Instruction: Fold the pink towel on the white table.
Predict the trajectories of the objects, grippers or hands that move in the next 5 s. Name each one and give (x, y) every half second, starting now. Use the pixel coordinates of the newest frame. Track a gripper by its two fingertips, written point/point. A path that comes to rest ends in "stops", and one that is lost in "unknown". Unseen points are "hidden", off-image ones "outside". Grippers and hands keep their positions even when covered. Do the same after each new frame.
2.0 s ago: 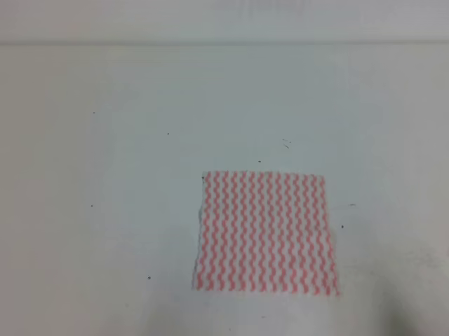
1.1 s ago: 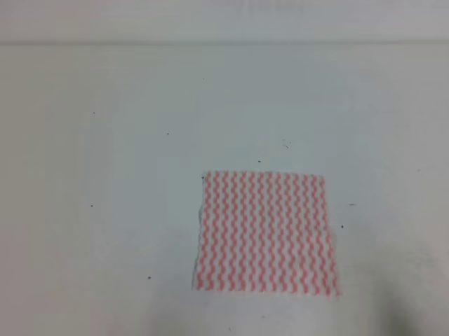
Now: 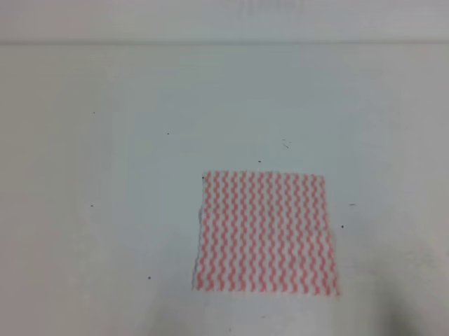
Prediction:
robot's left gripper: outside outside outside outside outside (1, 223)/(1, 223) (82, 203)/(82, 203) (106, 201)/(107, 202) (116, 209)/(117, 209) (130, 223)/(130, 224) (129, 225)/(129, 225)
robot's right gripper: outside outside outside outside outside outside (443, 271)/(443, 271) (363, 261)/(363, 261) (322, 268)/(323, 268) (318, 266)/(348, 275) (323, 280)/(359, 293)

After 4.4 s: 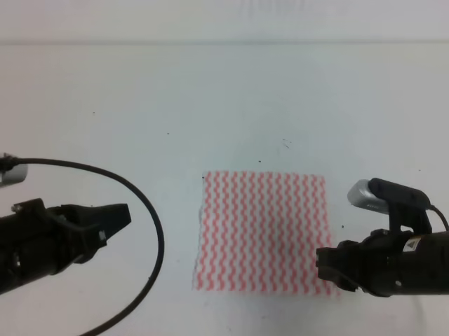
pink zigzag towel: (266, 233) (266, 233) (266, 233) (266, 233) (266, 233) (266, 233) (266, 233) (264, 232) (260, 226) (260, 219) (260, 218)
robot's left gripper: (129, 222)/(129, 222) (129, 225)/(130, 225) (128, 224)/(128, 224) (127, 223)/(127, 223) (128, 224)/(128, 224) (128, 225)/(128, 225) (128, 225)/(129, 226) (128, 229)/(128, 229) (123, 221)/(124, 222) (169, 239)/(170, 241) (213, 244)/(230, 294)
robot's right gripper: (318, 266)/(342, 272) (324, 277)/(359, 291) (322, 290)/(357, 304) (312, 299)/(347, 314) (313, 290)/(346, 305) (322, 289)/(340, 297) (326, 299)/(337, 304) (321, 284)/(321, 284) (315, 241)/(315, 241) (320, 222)/(320, 222) (320, 223)/(320, 223)

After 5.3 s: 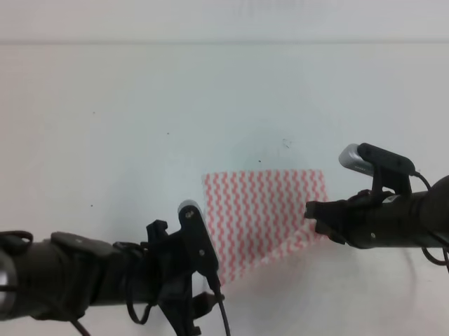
pink zigzag towel: (260, 218) (260, 218) (260, 218) (260, 218) (260, 217) (261, 214) (263, 210) (266, 206) (268, 205) (270, 204) (272, 201)
robot's left gripper: (217, 248)/(228, 316) (222, 258)/(225, 324) (216, 261)/(219, 321) (209, 269)/(213, 314) (210, 286)/(211, 302) (213, 278)/(213, 279) (224, 241)/(225, 242) (230, 217)/(230, 218) (231, 205)/(231, 205) (232, 200)/(233, 200) (234, 185)/(234, 186)
robot's right gripper: (320, 224)/(320, 224) (319, 226)/(319, 226) (320, 223)/(320, 223) (320, 223)/(320, 223) (320, 222)/(320, 222) (320, 223)/(320, 223) (319, 214)/(319, 214) (320, 206)/(320, 206) (322, 204)/(322, 204) (323, 204)/(323, 204) (319, 194)/(319, 194)

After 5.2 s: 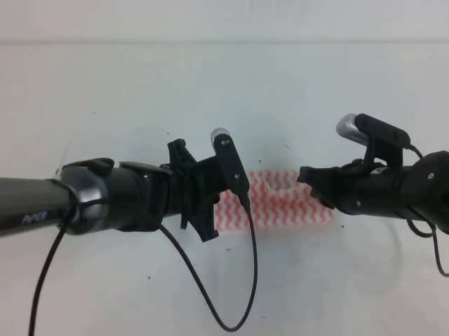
robot's left gripper: (232, 183)/(232, 184) (230, 185)/(230, 185) (229, 181)/(229, 181) (228, 178)/(228, 178) (227, 175)/(227, 176) (229, 179)/(229, 179) (228, 181)/(228, 182) (228, 181)/(228, 182) (229, 179)/(229, 179) (232, 174)/(232, 174) (230, 166)/(233, 175)
robot's right gripper: (318, 190)/(318, 190) (322, 190)/(322, 190) (322, 189)/(323, 189) (322, 182)/(322, 182) (323, 183)/(323, 183) (320, 180)/(321, 180) stops

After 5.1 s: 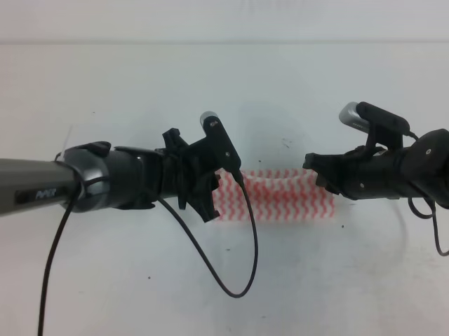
robot's left gripper: (229, 162)/(233, 174) (228, 134)/(237, 149) (251, 174)/(261, 187) (250, 194)/(259, 208) (249, 196)/(257, 210) (249, 195)/(256, 209) (246, 194)/(254, 208) (246, 186)/(254, 200) (239, 160)/(249, 174) (235, 159)/(245, 172) (242, 155)/(249, 160)
robot's right gripper: (320, 179)/(320, 179) (320, 179)/(320, 179) (321, 178)/(321, 178) (316, 175)/(326, 179) (316, 156)/(337, 166) (304, 150)/(316, 155) (319, 170)/(319, 170) (321, 168)/(321, 168) (300, 183)/(300, 183) (304, 204)/(304, 204) (306, 191)/(306, 191)

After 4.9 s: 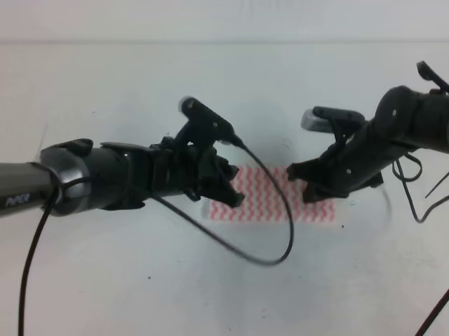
robot's left gripper: (240, 158)/(249, 166) (229, 143)/(229, 144) (230, 168)/(230, 169) (230, 204)/(230, 204) (242, 189)/(242, 189) (233, 183)/(233, 183) (231, 193)/(231, 193) (230, 196)/(230, 196) stops
robot's right gripper: (306, 197)/(306, 197) (315, 168)/(315, 168) (326, 175)/(327, 175) (325, 174)/(325, 174) (325, 174)/(325, 174) (323, 177)/(323, 177) (316, 181)/(325, 183) (317, 179)/(345, 189) (317, 192)/(346, 203) (311, 191)/(339, 201) (309, 196)/(335, 206)

